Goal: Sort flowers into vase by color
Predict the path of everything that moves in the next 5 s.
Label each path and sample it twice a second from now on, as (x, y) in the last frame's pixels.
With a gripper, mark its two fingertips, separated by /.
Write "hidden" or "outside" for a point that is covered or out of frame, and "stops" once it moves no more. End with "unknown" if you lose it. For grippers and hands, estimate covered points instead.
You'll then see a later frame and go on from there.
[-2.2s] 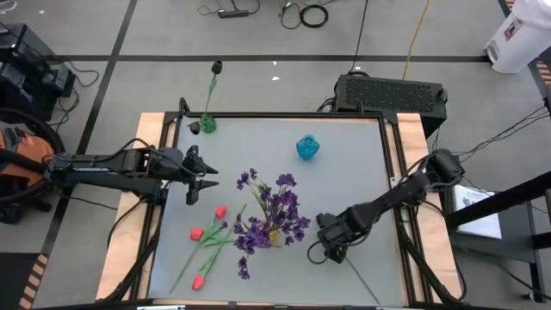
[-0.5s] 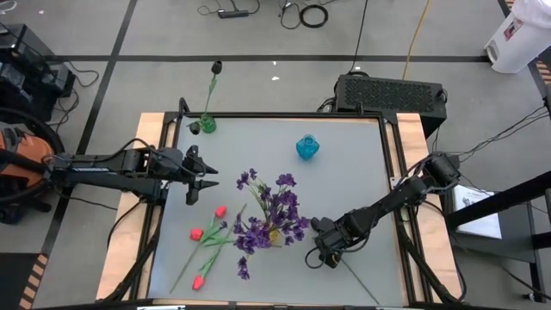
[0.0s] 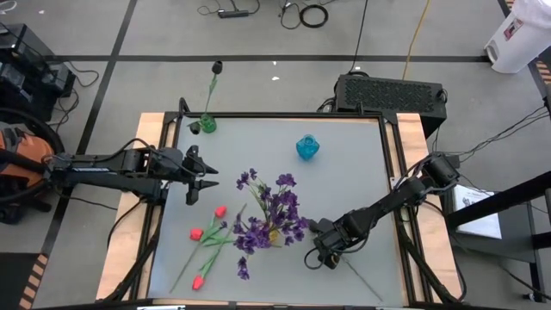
black tulip: (343, 258) (343, 255) (339, 250) (332, 234) (324, 219) (321, 202) (325, 180) (318, 162) (302, 147) (286, 132) (281, 133)
robot's left gripper: (218, 173)/(218, 183) (218, 171)/(218, 181) (218, 170)/(218, 181) (218, 170)/(218, 181) (220, 169)/(220, 179) (225, 163)/(226, 174) (225, 161)/(226, 171) (230, 149)/(232, 161) (232, 132)/(236, 142) (245, 128)/(250, 138) (260, 130)/(264, 140)
robot's right gripper: (333, 251)/(334, 249) (334, 250)/(334, 250) (329, 242)/(329, 242) (322, 229)/(322, 229) (316, 212)/(316, 212) (311, 195)/(311, 195) (319, 186)/(319, 186) (320, 149)/(320, 148) (306, 133)/(306, 133) (284, 129)/(284, 129) (277, 135)/(277, 135)

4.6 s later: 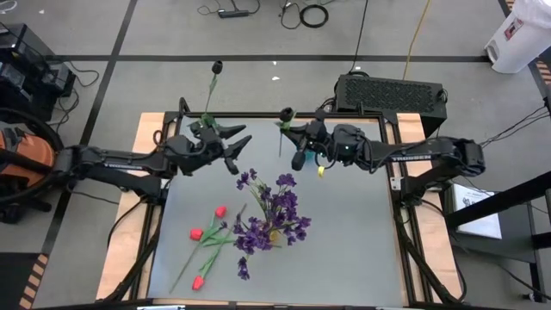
black tulip: (283, 129) (281, 134) (279, 138) (277, 141) (277, 141) (268, 135) (236, 119) (203, 96) (193, 77) stops
robot's left gripper: (246, 127)/(252, 137) (262, 129)/(266, 140) (275, 132)/(279, 144) (277, 134)/(279, 143) (278, 138)/(278, 139) (270, 131)/(270, 131) (237, 117)/(237, 117) (199, 95)/(199, 95) (186, 73)/(186, 73) (192, 63)/(192, 63) (191, 62)/(191, 62)
robot's right gripper: (282, 128)/(282, 128) (276, 137)/(276, 137) (276, 141)/(276, 140) (276, 141)/(276, 140) (275, 144)/(275, 141) (276, 148)/(278, 140) (279, 151)/(281, 143) (280, 153)/(282, 145) (281, 162)/(283, 154) (282, 171)/(283, 163) (283, 173)/(283, 165)

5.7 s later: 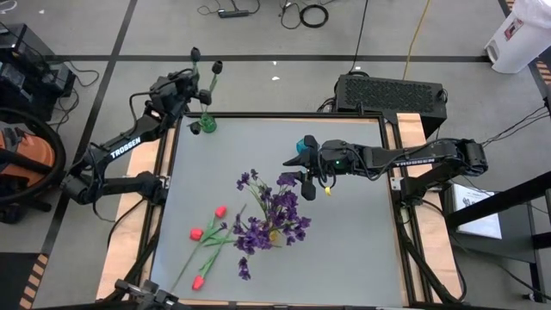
black tulip: (198, 80) (204, 82) (208, 84) stops
robot's left gripper: (196, 75)/(197, 75) (200, 86)/(205, 88) (190, 90)/(197, 93) (182, 90)/(189, 93) (191, 109)/(196, 114) (192, 142)/(194, 149) (198, 154)/(198, 161) (214, 165)/(215, 171) (209, 184)/(212, 189) (206, 201)/(211, 206) (205, 217)/(210, 222)

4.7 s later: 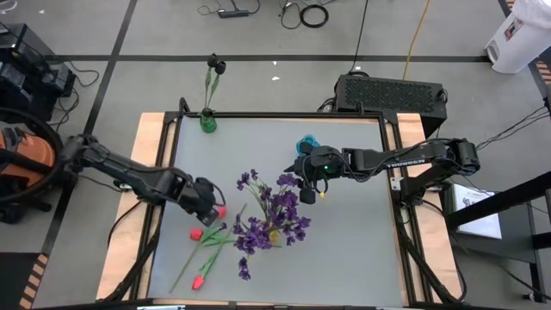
red tulip: (201, 243) (201, 243) (201, 243) (201, 243) (201, 243) (200, 242) (199, 242) (198, 241) (198, 234) (195, 222) (192, 213)
robot's left gripper: (204, 209)/(209, 214) (212, 223)/(217, 228) (211, 223)/(216, 228) (209, 216)/(215, 221) (209, 216)/(215, 221) (208, 219)/(213, 224) (210, 221)/(216, 226) (211, 222)/(212, 223) (208, 215)/(209, 216) (210, 201)/(210, 201) (201, 197)/(202, 198)

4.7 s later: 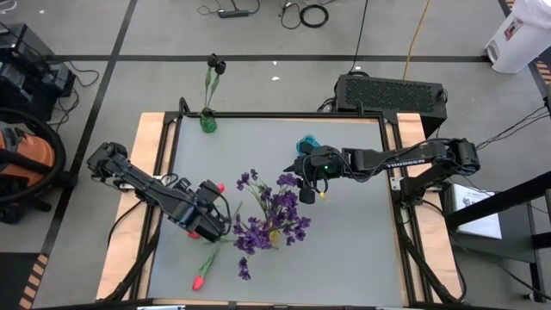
red tulip: (193, 218) (191, 210) (195, 187) (213, 155) (231, 125) (257, 103) (284, 98) (297, 106) (303, 113) (305, 116) (308, 120)
robot's left gripper: (204, 198)/(205, 199) (202, 192)/(202, 193) (208, 172)/(209, 172) (220, 138)/(221, 139) (248, 113)/(249, 114) (267, 94)/(267, 95) (293, 91)/(293, 92) (303, 102)/(303, 103) (307, 110)/(307, 111) (311, 114)/(311, 115) (313, 117)/(313, 117)
robot's right gripper: (284, 180)/(284, 172) (284, 180)/(284, 172) (284, 180)/(284, 172) (287, 168)/(288, 160) (298, 152)/(299, 143) (314, 130)/(316, 121) (325, 122)/(327, 114) (323, 118)/(325, 110) (316, 119)/(318, 111) (311, 126)/(313, 118) (309, 130)/(310, 122)

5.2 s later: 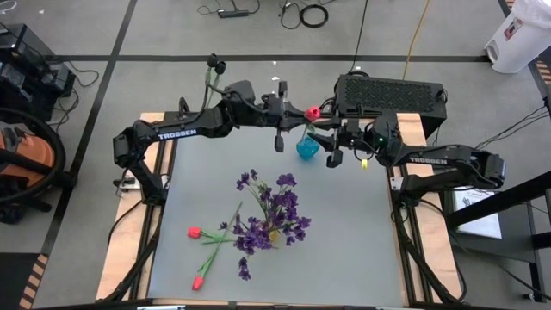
red tulip: (309, 121) (312, 127) (313, 133) (314, 131) (315, 129) (319, 120) (326, 109) (324, 106) (323, 106) (319, 114) (315, 126)
robot's left gripper: (313, 118)/(313, 119) (315, 125)/(315, 126) (319, 129)/(319, 130) (318, 130)/(318, 131) (318, 128)/(318, 133) (307, 115)/(308, 123) stops
robot's right gripper: (308, 132)/(309, 124) (308, 134)/(309, 125) (306, 140)/(307, 131) (306, 137)/(307, 134) (306, 136)/(306, 136) (314, 124)/(314, 124) (320, 109)/(320, 109) (318, 107)/(318, 107) (317, 108)/(317, 108) (316, 111)/(317, 110) (311, 123)/(316, 111)

